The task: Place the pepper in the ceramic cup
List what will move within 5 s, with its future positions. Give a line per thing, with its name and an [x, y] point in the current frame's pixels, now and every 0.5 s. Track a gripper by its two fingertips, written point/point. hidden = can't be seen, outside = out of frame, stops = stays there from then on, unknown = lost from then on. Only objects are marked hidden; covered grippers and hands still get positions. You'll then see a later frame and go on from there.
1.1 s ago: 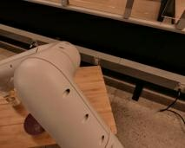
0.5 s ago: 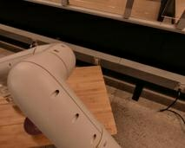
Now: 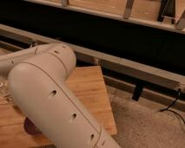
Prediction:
robot's right gripper: [27, 82]/[28, 81] [27, 77]/[28, 76] [27, 75]/[28, 74] [28, 74]/[28, 73] [28, 73]/[29, 72] [29, 72]/[30, 72] [29, 73]/[30, 72] [29, 76]/[32, 73] [26, 79]/[36, 68] [23, 80]/[37, 67] [23, 81]/[36, 67]

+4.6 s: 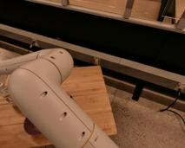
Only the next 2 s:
robot's right gripper: [23, 80]/[37, 67] [23, 81]/[36, 67] [20, 83]/[35, 70] [23, 82]/[41, 69] [29, 83]/[47, 70]

